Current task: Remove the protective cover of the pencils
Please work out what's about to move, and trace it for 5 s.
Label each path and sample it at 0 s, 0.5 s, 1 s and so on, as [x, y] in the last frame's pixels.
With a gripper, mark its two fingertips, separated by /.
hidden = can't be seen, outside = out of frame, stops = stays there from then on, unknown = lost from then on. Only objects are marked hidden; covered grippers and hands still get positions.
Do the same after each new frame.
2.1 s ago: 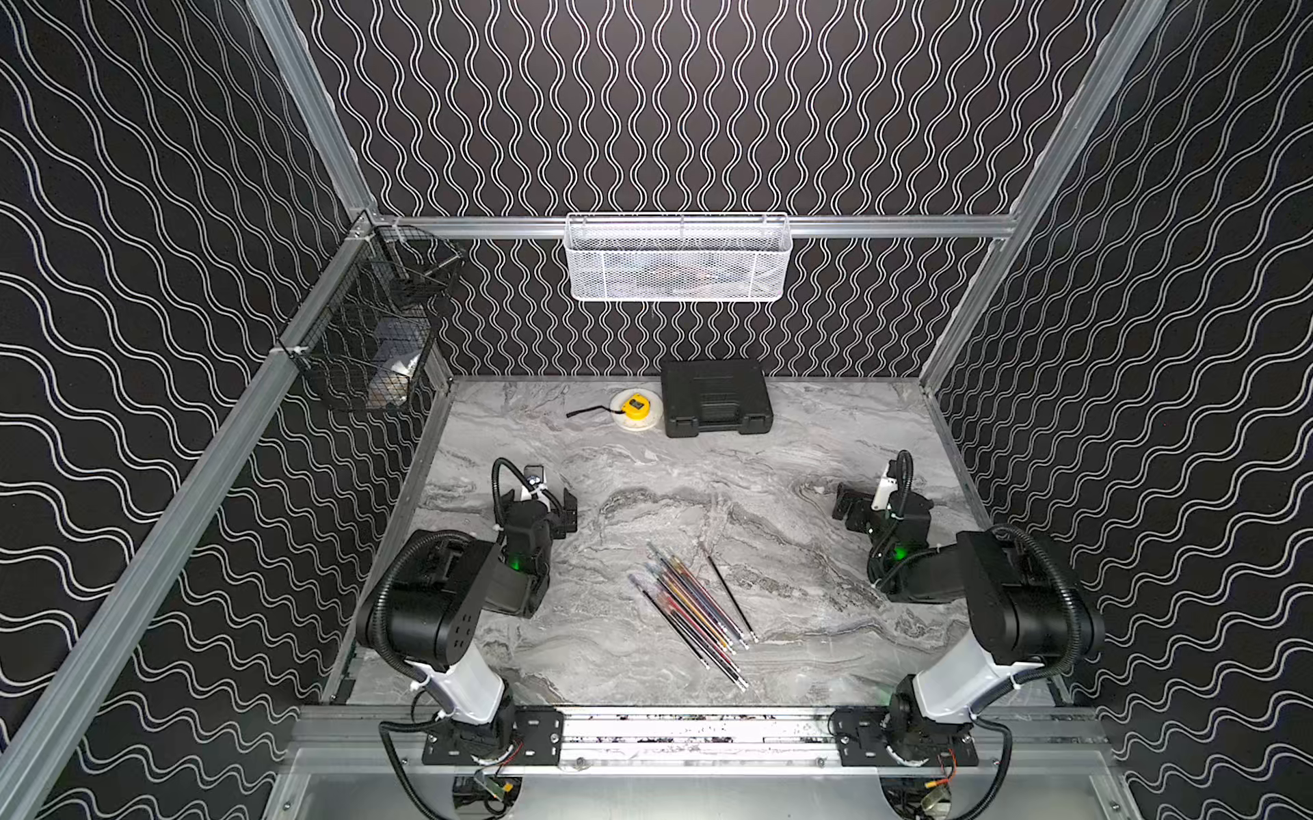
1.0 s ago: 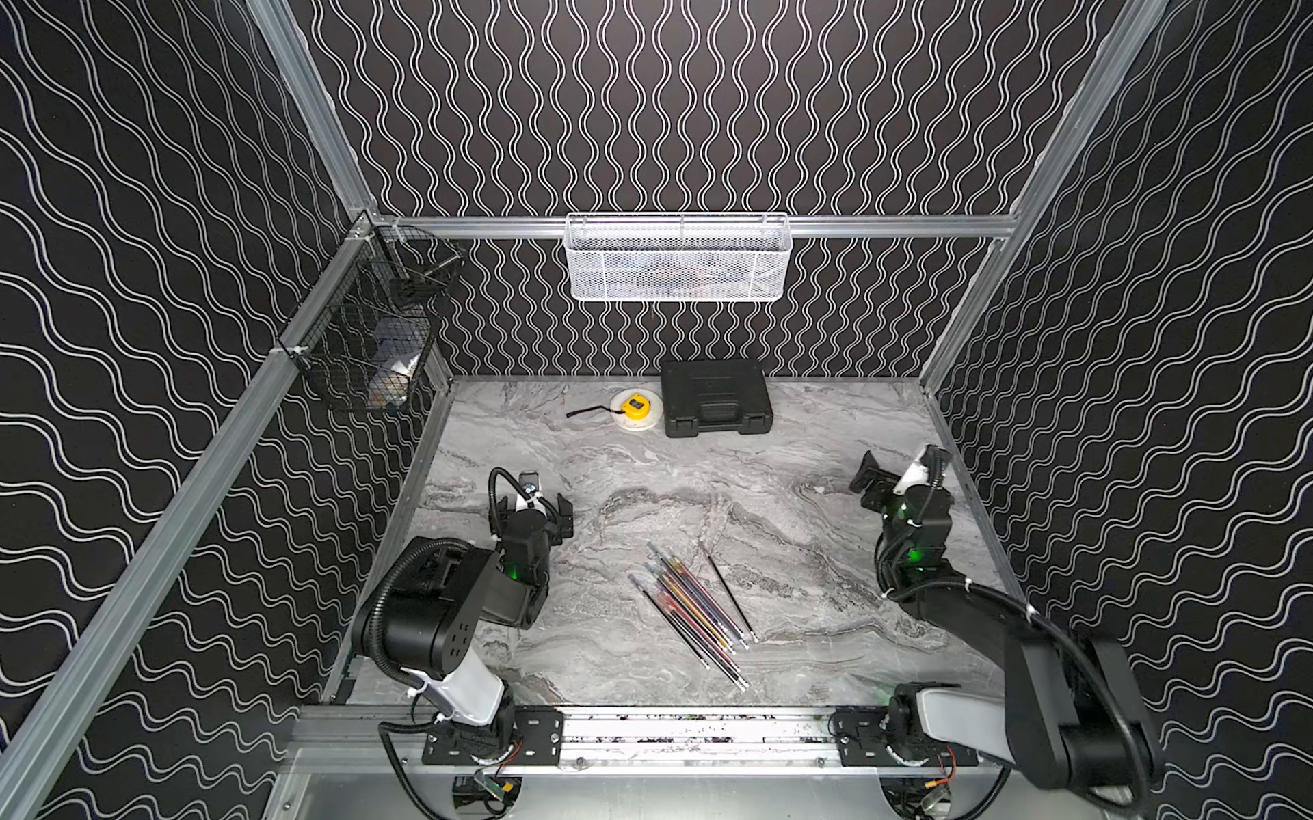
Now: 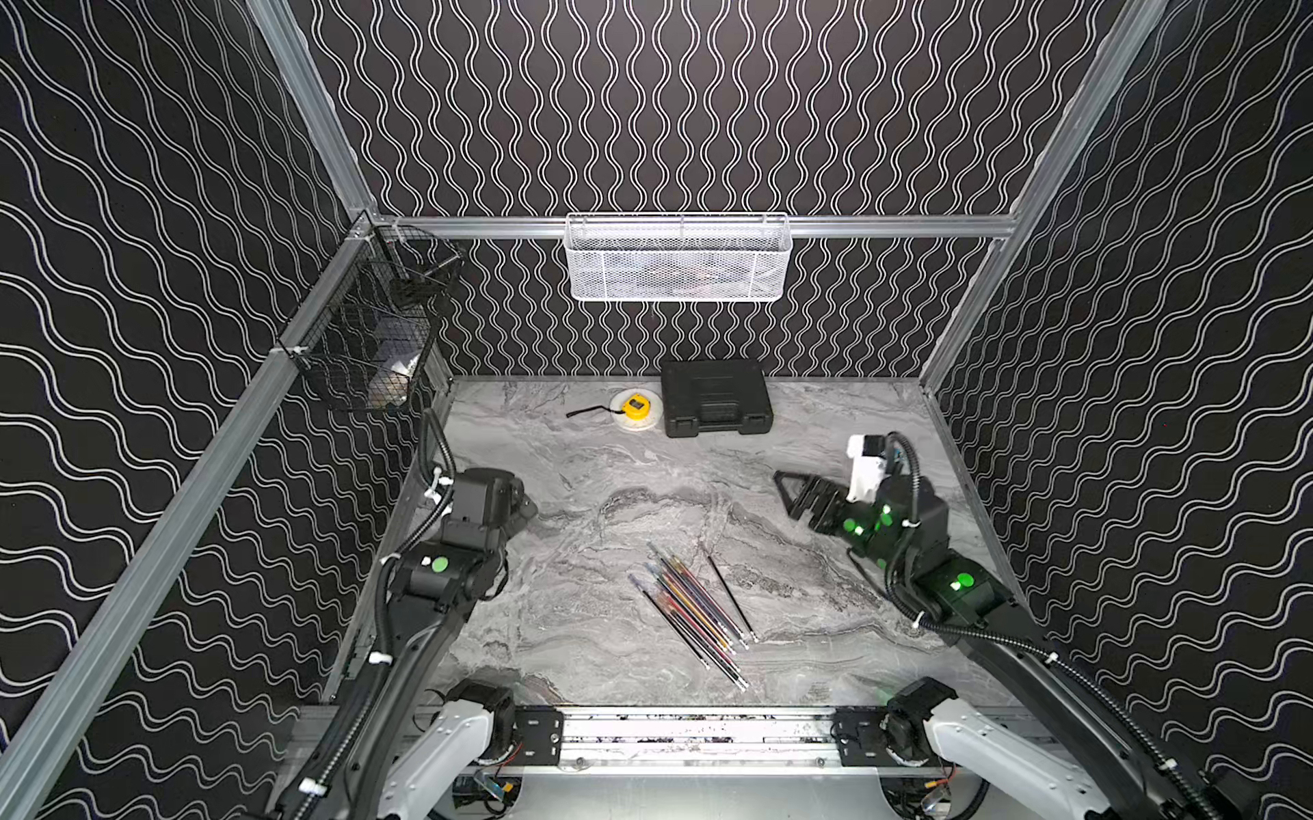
left gripper: [535, 504]/[531, 498] [564, 564]/[550, 541] [581, 564]/[562, 533] [579, 560]/[559, 530] [576, 562]/[556, 532] [574, 564]/[553, 537] [577, 563]/[559, 540] [588, 556]/[578, 542] [603, 546]/[597, 538] [622, 532]/[617, 525] [626, 533]/[622, 527]
right gripper: [792, 515]/[775, 474] [665, 650]/[652, 621] [673, 674]/[656, 644] [675, 671]/[658, 644] [672, 668]/[657, 644] [667, 666]/[655, 644] [665, 665]/[655, 646] [665, 667]/[657, 651] [667, 659]/[661, 646] [674, 636]/[668, 625] [667, 624]/[661, 614]

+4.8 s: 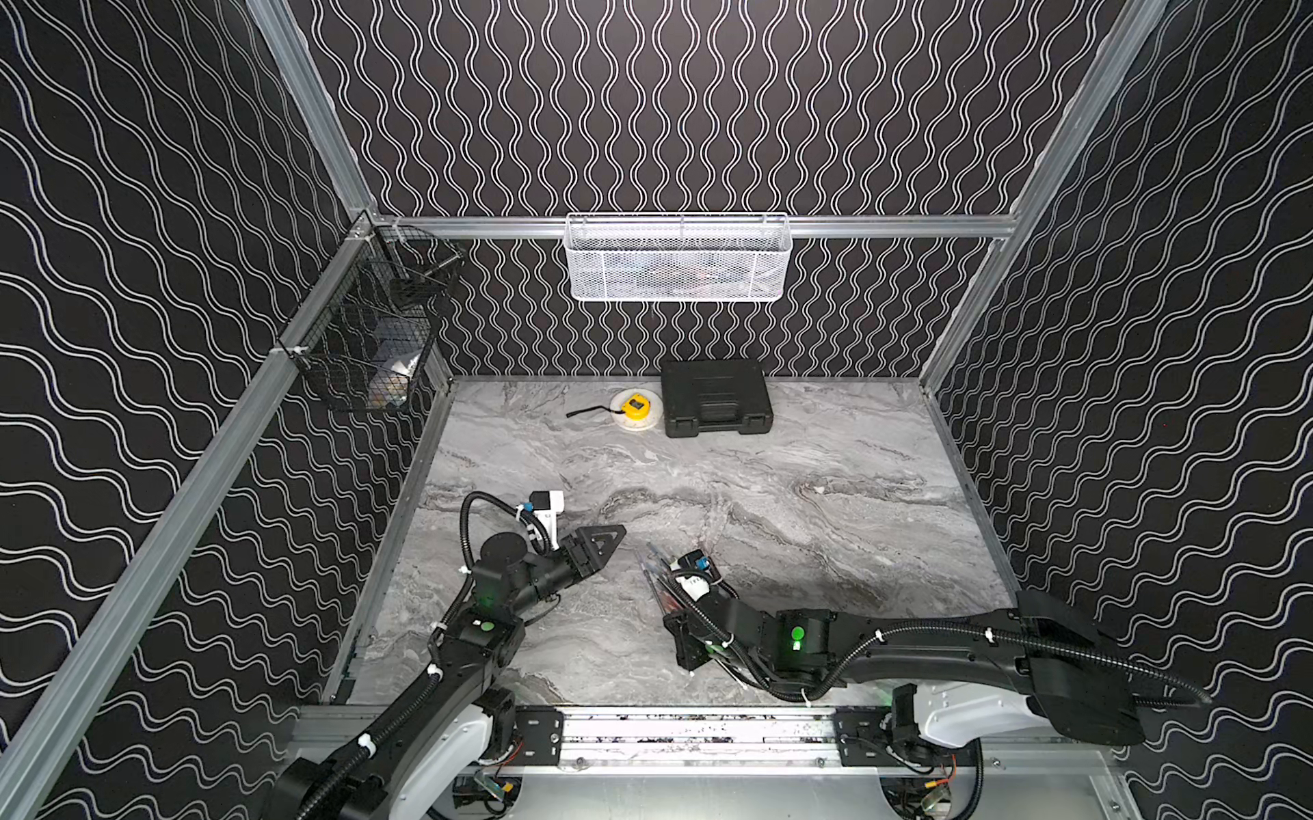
dark pencil: [669, 613] [656, 610] [647, 608] [643, 607] [642, 606] [640, 602] [639, 601] [634, 596] [623, 575] stops
left gripper: [626, 531]/[622, 525] [627, 536]/[623, 531] [627, 540]/[623, 535] [626, 541]/[622, 535] [625, 542]/[621, 537] [623, 543]/[619, 537] [622, 540]/[618, 534] [619, 535]/[615, 529] [599, 516]/[595, 510] stops
right gripper: [673, 627]/[667, 617] [658, 618]/[651, 609] [647, 612]/[641, 604] [643, 611]/[637, 603] [642, 610]/[636, 603] [642, 609]/[636, 602] [641, 607]/[636, 600] [639, 603]/[634, 595] [637, 619]/[631, 611] [630, 604]/[625, 594] [620, 579]/[615, 569]

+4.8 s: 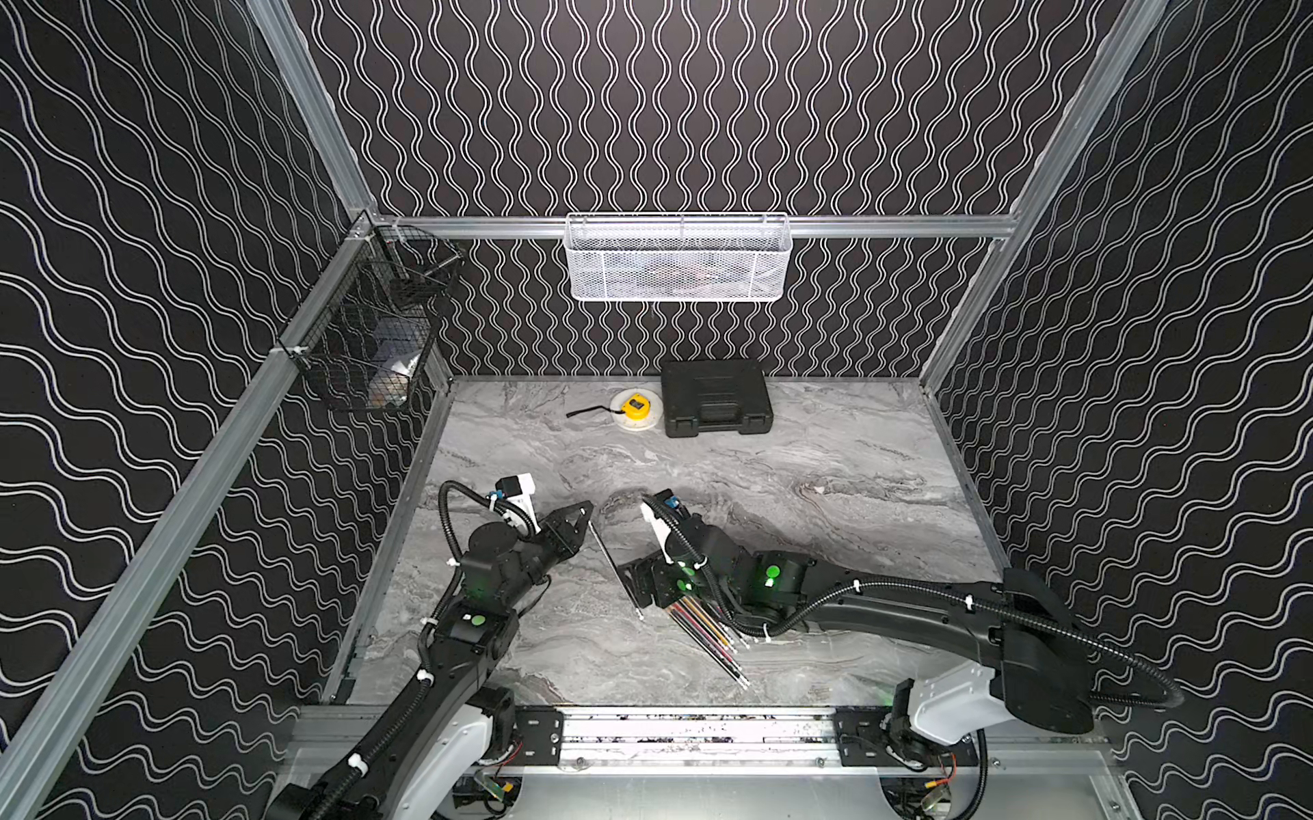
dark pencil: [616, 568] [614, 570] [613, 573] [614, 574] [617, 578] [614, 597] [612, 615] [616, 621] stops
left gripper: [593, 506]/[589, 500] [592, 510]/[588, 504] [590, 515]/[586, 508] [589, 519]/[585, 513] [587, 520]/[583, 513] [567, 503]/[563, 497] [548, 487]/[543, 481] [545, 490]/[540, 484] [559, 525]/[553, 517] [570, 533]/[564, 522] [579, 548]/[571, 534]
right gripper: [624, 576]/[620, 566] [613, 584]/[608, 575] [609, 587]/[602, 579] [613, 584]/[606, 576] [617, 588]/[611, 580] [615, 607]/[609, 598] [614, 626]/[608, 616] [620, 633]/[614, 622] [630, 642]/[624, 631] stops

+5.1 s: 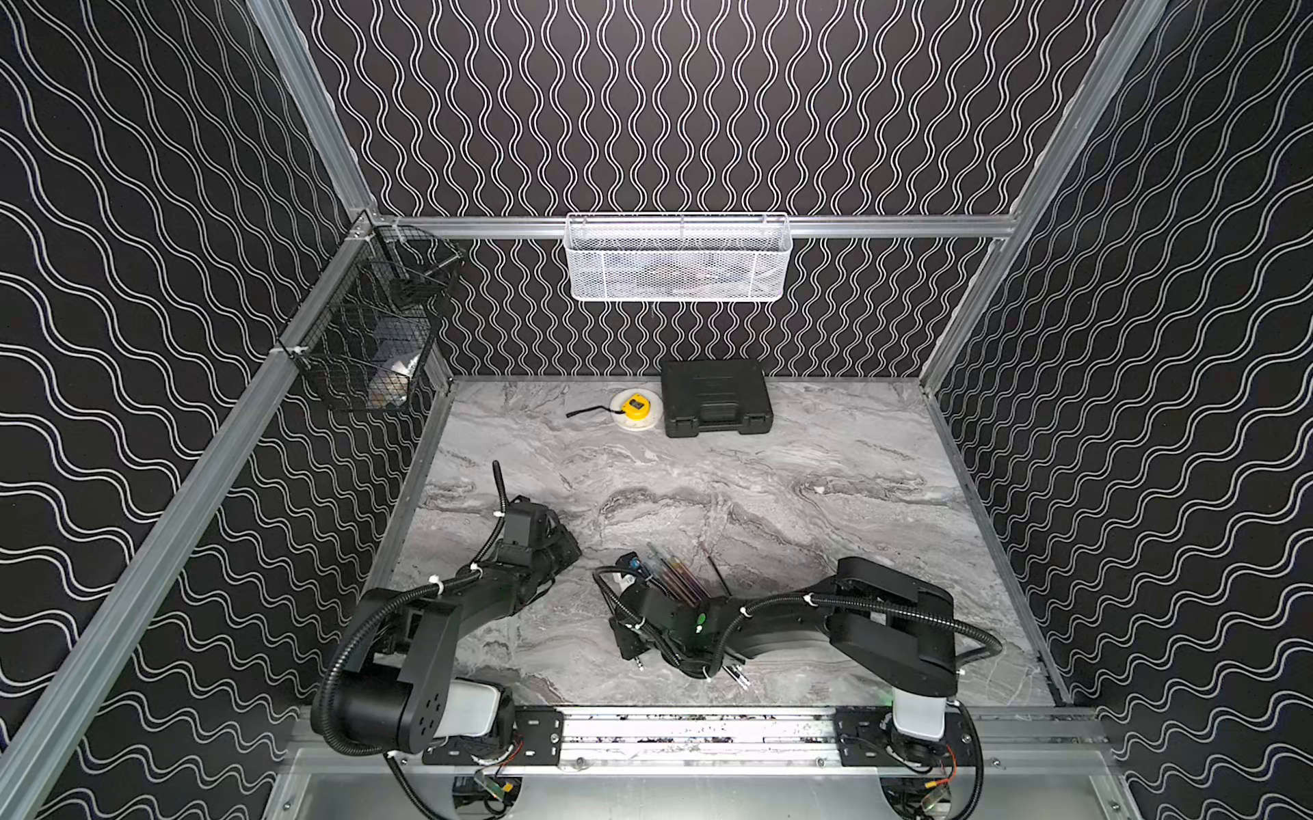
dark pencil: [726, 588] [726, 588] [726, 588] [726, 588] [726, 588] [726, 588] [726, 588] [726, 588] [735, 586] [756, 580] [777, 573]
red pencil: [708, 599] [708, 599] [708, 599] [708, 599] hidden [708, 599] [708, 599] [708, 599] [717, 594] [739, 583] [761, 572]
dark pencil with yellow tip: [700, 599] [700, 599] [700, 599] [700, 599] hidden [700, 599] [700, 599] [700, 599] [708, 594] [728, 584] [749, 574]
blue pencil: [687, 590] [687, 590] [687, 590] [687, 590] [687, 590] [687, 590] [687, 590] [687, 590] [694, 586] [713, 574] [731, 562]
left gripper: [581, 551]/[572, 537] [585, 547]/[577, 533] [586, 544]/[579, 531] [586, 540]/[580, 528] [581, 537]/[575, 525] [579, 540]/[574, 526] [580, 544]/[574, 529] [581, 545]/[574, 531] [583, 542]/[578, 529] [591, 533]/[585, 523] [598, 524]/[593, 518]
right gripper: [626, 646]/[616, 633] [628, 646]/[616, 633] [632, 643]/[619, 629] [645, 642]/[631, 624] [690, 646]/[677, 625] [710, 667]/[696, 644] [709, 680]/[695, 657] [701, 682]/[687, 660] [692, 677]/[680, 657] [689, 670]/[678, 650] [686, 662]/[675, 643]

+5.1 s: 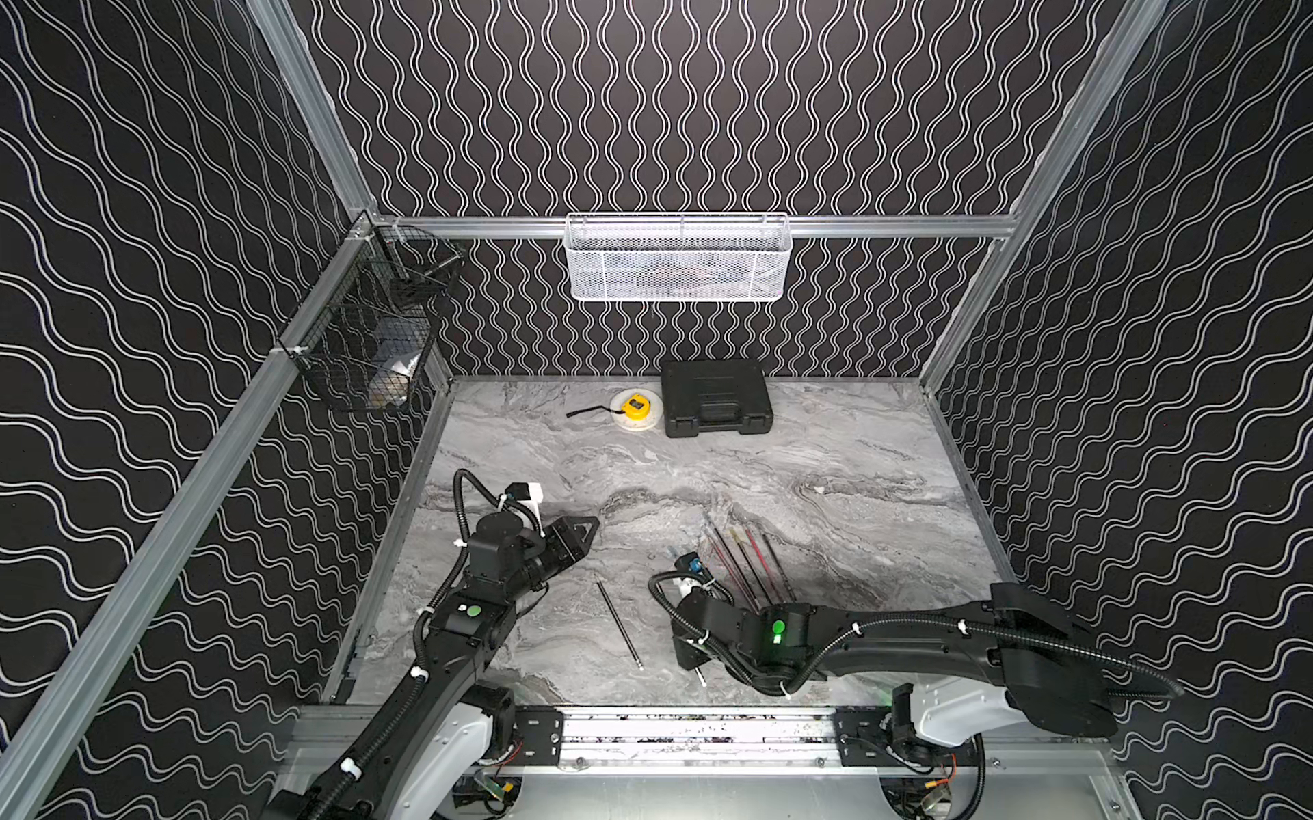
dark pencil: [782, 572] [802, 562] [820, 559] [829, 558] [832, 556] [834, 550] [734, 549] [648, 589] [647, 583] stops
red pencil: [765, 570] [784, 560] [804, 557] [816, 557] [821, 555] [828, 551] hidden [827, 547] stops
dark pencil with yellow tip: [753, 572] [769, 569] [783, 567] stops
left gripper: [599, 523]/[595, 517] [609, 520]/[605, 514] [612, 519]/[608, 512] [611, 519]/[607, 512] [611, 519]/[607, 512] [611, 517]/[607, 510] [618, 502]/[614, 496] [632, 505]/[626, 498] [642, 516]/[634, 506] stops
right gripper: [685, 660]/[675, 642] [788, 559]/[779, 546] [834, 527]/[826, 517] [837, 534]/[829, 523] [837, 534]/[829, 524] [837, 531]/[830, 521] [738, 546]/[732, 536] [657, 606]/[651, 598] [645, 579]/[639, 571] stops

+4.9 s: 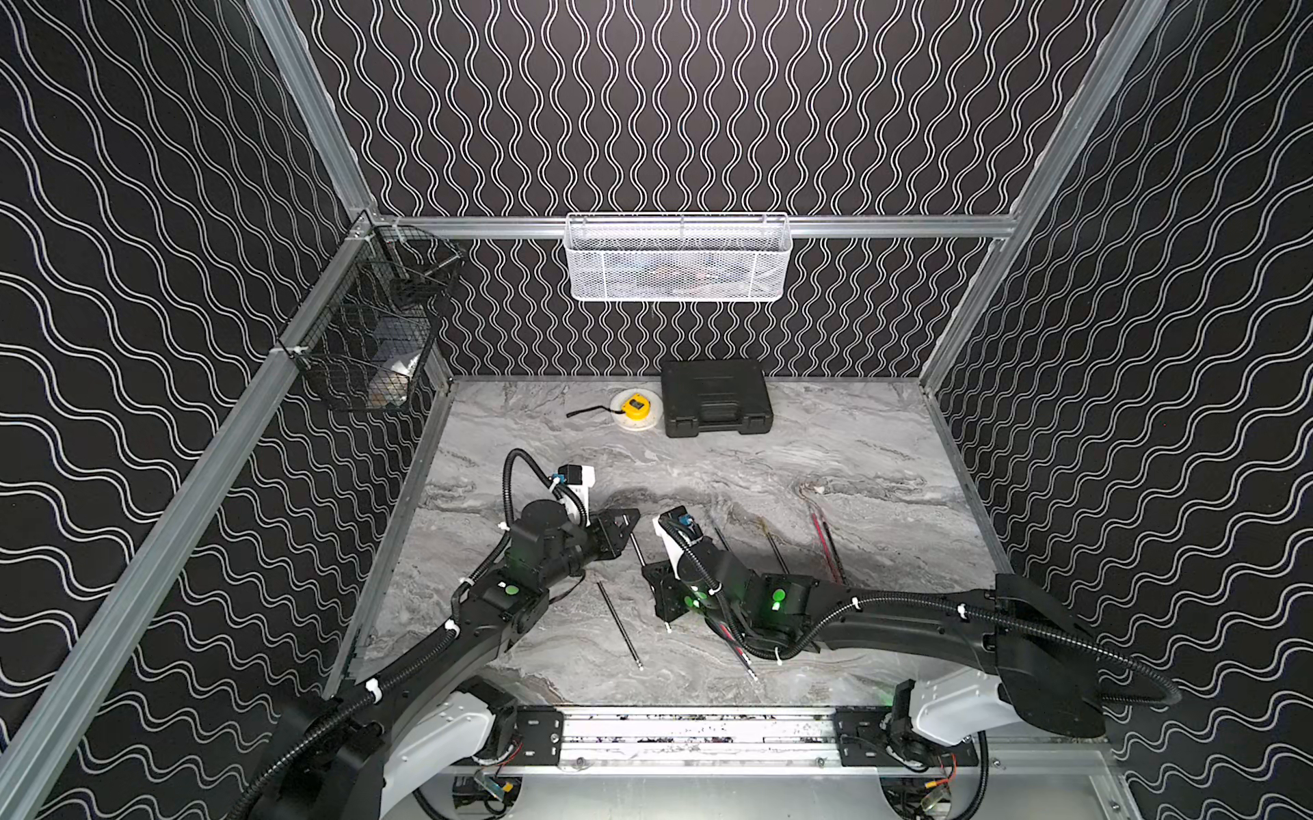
dark pencil: [648, 576] [650, 582] [649, 584] [657, 577] [666, 566] [669, 562] [669, 562] [668, 563] [667, 564] [693, 590] [702, 592]
left gripper: [640, 515]/[634, 506] [642, 517]/[635, 511] [640, 520]/[635, 514] [621, 503]/[615, 497] [609, 493]/[603, 487] [603, 495]/[597, 489] [598, 498]/[592, 492] stops
right gripper: [648, 574]/[642, 566] [650, 577]/[644, 569] [649, 579]/[643, 571] [653, 604]/[646, 593] [669, 586]/[662, 572] [661, 559]/[654, 544] [649, 564]/[640, 550] [651, 574]/[639, 560] [654, 576]/[642, 562] [652, 572]/[640, 558] [654, 564]/[642, 547]

